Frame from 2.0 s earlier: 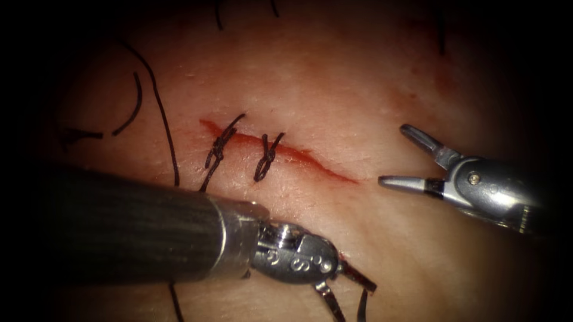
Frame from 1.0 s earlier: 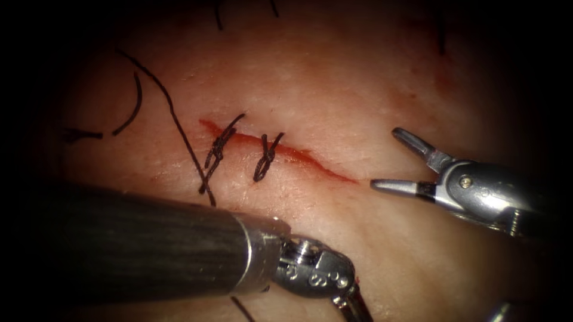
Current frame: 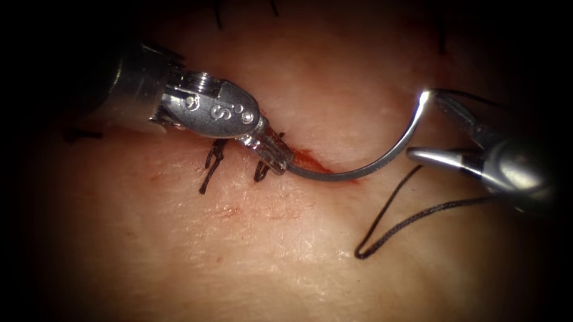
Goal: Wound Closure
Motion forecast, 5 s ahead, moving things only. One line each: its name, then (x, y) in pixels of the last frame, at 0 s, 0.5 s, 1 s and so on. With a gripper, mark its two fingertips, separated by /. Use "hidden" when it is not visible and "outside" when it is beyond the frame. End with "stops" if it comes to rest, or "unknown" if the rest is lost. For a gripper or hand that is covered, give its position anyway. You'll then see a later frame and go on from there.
curved suture needle: (362, 155) (342, 155) (278, 128) (258, 93) (287, 79) (295, 90) (313, 94) (326, 109) (331, 113) (336, 118) (328, 125)
black suture thread: (418, 199) (444, 114) (451, 116) (439, 154) (438, 175) (440, 174) (455, 173) (457, 170) (457, 166) (457, 163) (443, 155)
left gripper: (292, 159)/(281, 174) (276, 163)/(266, 177) (211, 141)/(201, 157) (195, 111)/(186, 127) (230, 104)/(223, 121) (244, 123)/(241, 138) (266, 129)/(266, 144) (280, 147)/(281, 164) (274, 138)/(279, 179) (268, 128)/(278, 194) (276, 120)/(286, 198)
right gripper: (436, 96)/(408, 153) (443, 90)/(410, 147) (480, 80)/(455, 128) outside outside (400, 93)/(371, 145) (354, 88)/(321, 126) (360, 58)/(316, 89) (356, 53)/(323, 76) (352, 48)/(330, 63) (335, 48)/(320, 62)

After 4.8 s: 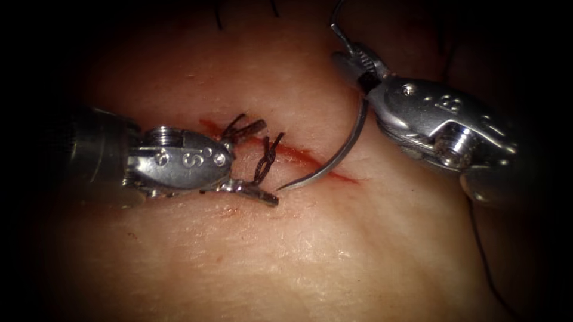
curved suture needle: (338, 121) (316, 131) (295, 141) (287, 144) (279, 136) (271, 128) (272, 130) (278, 127) (321, 123) (363, 110) (382, 96)
black suture thread: (457, 161) (427, 148) (401, 137) (398, 140) (402, 131) (405, 120) (408, 121) (411, 121) (430, 137) (443, 149) (445, 150)
left gripper: (265, 123)/(277, 202) (288, 116)/(297, 193) (310, 119)/(312, 186) (312, 148)/(308, 184) (305, 148)/(302, 170) (297, 138)/(297, 157) (295, 139)/(295, 157) (304, 137)/(304, 153) (284, 101)/(289, 159) (290, 116)/(297, 175) (320, 169)/(325, 191)
right gripper: (350, 46)/(334, 56) (318, 50)/(305, 69) (288, 55)/(277, 81) (280, 60)/(271, 86) (283, 52)/(262, 94) (288, 41)/(249, 103) (292, 45)/(247, 105) (291, 61)/(261, 100) (327, 60)/(312, 85) (366, 50)/(354, 73) (382, 43)/(372, 65)

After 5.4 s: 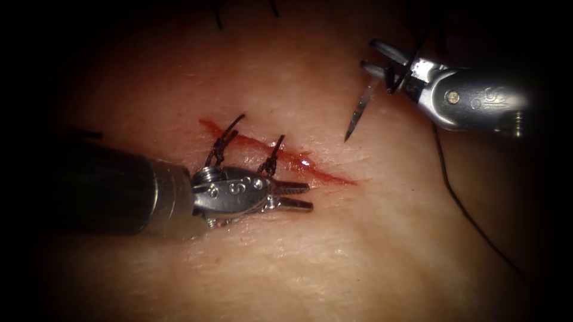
curved suture needle: (371, 93) (335, 101) (345, 106) (344, 116) (329, 150) (317, 185) (321, 187) (330, 178) (341, 160) (347, 142) (343, 131)
black suture thread: (443, 147) (419, 138) (421, 139) (416, 137) (402, 142) (394, 155) (396, 159) (405, 153) (418, 144) (428, 137) (424, 135)
left gripper: (309, 188)/(312, 207) (298, 191)/(302, 210) (296, 191)/(300, 210) (295, 191)/(298, 210) (294, 192)/(298, 211) (296, 194)/(299, 211) (297, 193)/(300, 211) (303, 194)/(306, 211) stops
right gripper: (371, 42)/(362, 64) (329, 58)/(321, 79) (337, 63)/(329, 83) (336, 73)/(328, 93) (322, 108)/(315, 126) (313, 145)/(305, 162) (314, 155)/(306, 172) (322, 140)/(315, 158) (334, 115)/(327, 134) (344, 96)/(335, 116) (341, 79)/(332, 99)

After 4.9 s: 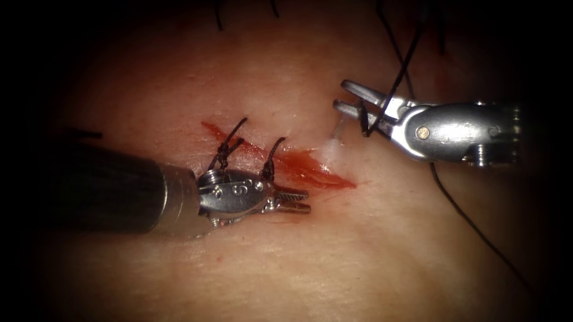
curved suture needle: (346, 132) (335, 123) (333, 126) (331, 128) (321, 152) (319, 158) (320, 159) (323, 155) (321, 163) (322, 176) (327, 171)
black suture thread: (424, 135) (424, 135) (416, 136) (408, 137) (398, 132) (388, 129) (385, 128) (389, 130) (392, 132) stops
left gripper: (308, 195)/(310, 209) (295, 196)/(297, 210) (295, 196)/(298, 210) (296, 196)/(298, 210) (295, 196)/(298, 210) (295, 195)/(298, 209) (295, 194)/(297, 208) (295, 194)/(297, 208) (295, 194)/(297, 208) (298, 192)/(301, 218) (314, 186)/(316, 246)
right gripper: (343, 83)/(334, 104) (331, 62)/(323, 81) (328, 69)/(320, 86) (325, 76)/(317, 90) (309, 106)/(305, 119) (299, 111)/(295, 136) (293, 104)/(289, 131) (291, 89)/(286, 110) (299, 99)/(295, 114) (305, 115)/(304, 132) (329, 111)/(326, 141)

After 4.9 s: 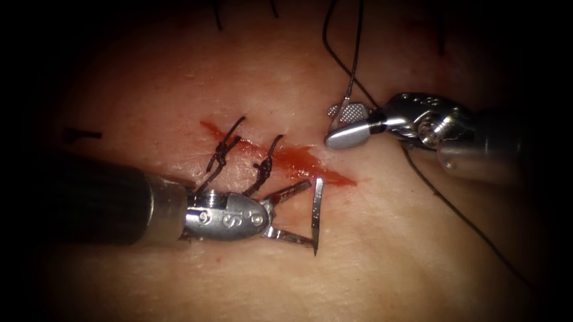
curved suture needle: (327, 171) (326, 172) (333, 172) (331, 171) (323, 146) (314, 84) (304, 22) (333, 88) (353, 127) (362, 148) (362, 157)
black suture thread: (394, 134) (395, 134) (395, 132) (393, 132) (389, 135) (382, 140) (376, 144) (376, 151) (377, 157) stops
left gripper: (310, 183)/(313, 243) (329, 197)/(324, 256) (343, 210)/(338, 244) (345, 217)/(342, 239) (338, 190)/(338, 210) (329, 118)/(330, 140) (320, 46)/(321, 70) (355, 134)/(356, 158) (378, 184)/(380, 206) (389, 207)/(390, 228) (391, 219)/(391, 241)
right gripper: (328, 111)/(325, 140) (333, 112)/(329, 141) (341, 111)/(335, 140) (367, 108)/(363, 138) (389, 110)/(389, 143) (387, 123)/(389, 162) (386, 135)/(389, 180) (399, 111)/(401, 144) (383, 109)/(384, 134) (367, 110)/(367, 133) (352, 116)/(351, 133)

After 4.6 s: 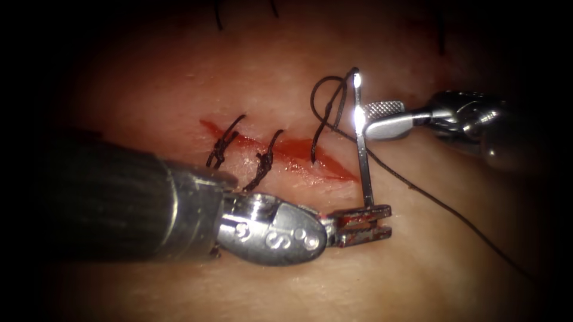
curved suture needle: (364, 152) (362, 158) (365, 166) (388, 180) (379, 196) (366, 203) (358, 208) (362, 212) (365, 213) (367, 183) (360, 123)
left gripper: (390, 210)/(391, 232) (391, 222)/(391, 243) (382, 229)/(379, 254) (333, 222)/(324, 264) (309, 184)/(306, 195) (311, 177)/(309, 185) (314, 174)/(311, 180) (312, 174)/(307, 180) (308, 182)/(302, 184) (298, 178)/(292, 180) (298, 180)/(292, 182)
right gripper: (364, 110)/(364, 132) (349, 117)/(348, 133) (342, 123)/(341, 134) (366, 127)/(366, 138) (358, 137)/(357, 149) (345, 142)/(344, 155) (338, 146)/(337, 159) (341, 149)/(340, 164) (345, 149)/(345, 164) (350, 122)/(350, 134) (353, 58)/(350, 71)

